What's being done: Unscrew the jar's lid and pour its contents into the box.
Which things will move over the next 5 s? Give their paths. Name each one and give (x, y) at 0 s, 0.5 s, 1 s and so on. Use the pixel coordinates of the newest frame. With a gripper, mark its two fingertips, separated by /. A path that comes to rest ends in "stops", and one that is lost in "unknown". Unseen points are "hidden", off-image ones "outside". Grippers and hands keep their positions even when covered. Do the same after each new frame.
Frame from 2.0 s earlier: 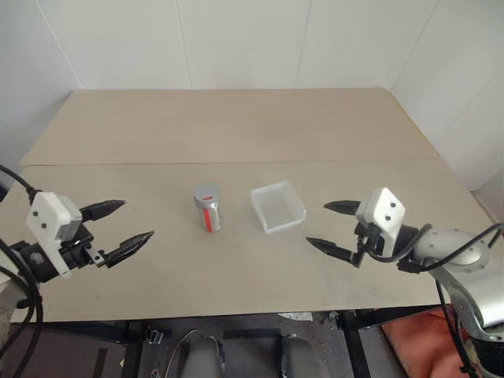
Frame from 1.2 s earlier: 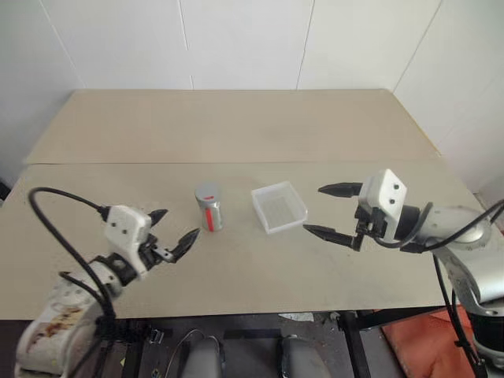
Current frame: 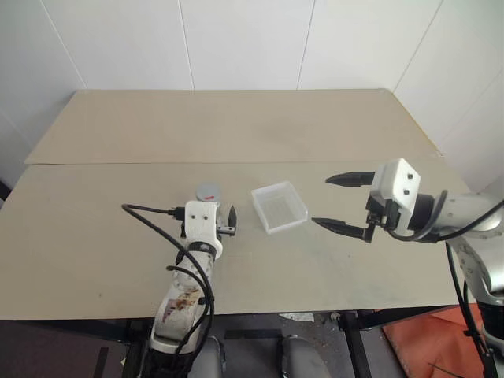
silver jar with red stripe: (209, 212) (212, 209) (198, 200) (217, 192) (230, 191) (235, 194) (234, 194) (239, 213) (225, 207) (226, 199) (224, 198)
grey lid with red mark: (207, 194) (210, 192) (198, 183) (213, 169) (225, 166) (231, 168) (230, 168) (239, 187) (221, 180) (224, 175) (221, 174)
left gripper: (191, 204)/(232, 205) (195, 196)/(228, 196) (184, 184)/(212, 187) (220, 175)/(233, 190) (241, 174)/(249, 193) (247, 178)/(254, 197) (246, 178)/(252, 197) (257, 202)/(256, 224) (246, 192)/(242, 217) (240, 184)/(244, 206) (238, 183)/(243, 204)
right gripper: (325, 180)/(311, 218) (324, 181)/(311, 219) (320, 180)/(306, 219) (260, 152)/(247, 192) (230, 141)/(216, 179) (219, 141)/(205, 178) (213, 150)/(205, 177) (211, 174)/(225, 208) (223, 158)/(233, 198) (221, 145)/(205, 183) (213, 146)/(199, 183)

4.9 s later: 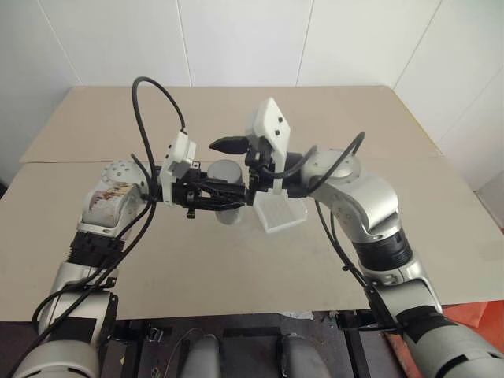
silver jar with red stripe: (227, 198) (212, 196) (215, 201) (216, 199) (217, 198) (218, 199) (222, 199) (225, 198) (221, 198) (218, 197) (216, 197)
grey lid with red mark: (224, 174) (209, 172) (212, 177) (213, 175) (215, 174) (214, 175) (219, 174) (221, 174) (218, 173) (214, 173) (212, 173)
left gripper: (240, 183)/(246, 205) (228, 180)/(232, 200) (234, 186)/(234, 206) (234, 184)/(235, 204) (234, 182)/(237, 203) (235, 184)/(236, 204) (238, 183)/(241, 203) (239, 183)/(243, 204) (236, 182)/(240, 203) (234, 182)/(236, 203) (233, 182)/(235, 203)
right gripper: (209, 146)/(194, 183) (232, 149)/(218, 184) (263, 139)/(247, 175) (249, 141)/(234, 177) (236, 143)/(221, 180) (243, 136)/(227, 171) (228, 141)/(211, 179) (213, 142)/(197, 182) (216, 145)/(200, 183) (234, 142)/(217, 177) (251, 140)/(233, 174)

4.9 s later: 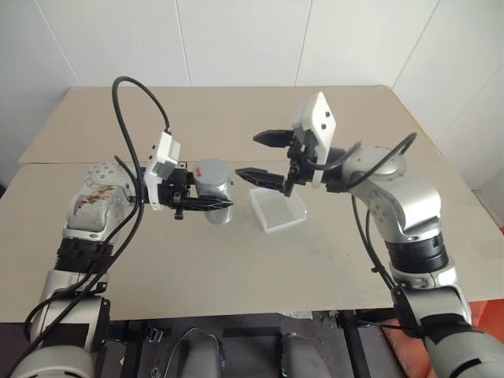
silver jar with red stripe: (216, 197) (219, 197) (224, 198) (224, 198) (222, 198) (219, 197) (221, 182) (225, 163) (273, 155) (288, 153) (245, 156)
grey lid with red mark: (211, 173) (215, 172) (221, 174) (220, 174) (250, 159) (279, 144) (338, 200) (334, 214) (338, 213) stops
left gripper: (232, 183)/(234, 203) (235, 181)/(237, 202) (239, 183)/(243, 203) (239, 183)/(243, 203) (237, 184)/(240, 205) (235, 186)/(238, 206) (233, 171)/(240, 189) (228, 154)/(243, 169) (282, 150)/(293, 158) (300, 149)/(308, 154) (243, 150)/(259, 156)
right gripper: (253, 139)/(235, 171) (242, 146)/(227, 185) (217, 149)/(201, 187) (214, 151)/(198, 187) (245, 140)/(229, 169) (275, 128)/(260, 150) (339, 190)/(322, 201) (336, 187)/(311, 200) (317, 192)/(296, 213) (311, 195)/(293, 220) (314, 190)/(295, 216)

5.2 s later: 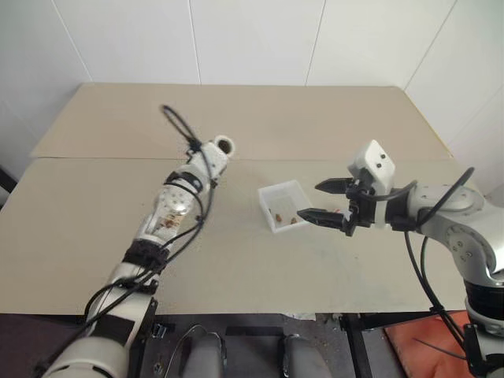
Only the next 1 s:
silver jar with red stripe: (218, 158) (203, 186) (198, 187)
left gripper: (207, 150)/(229, 158) (191, 174)/(218, 177) (180, 189)/(207, 204)

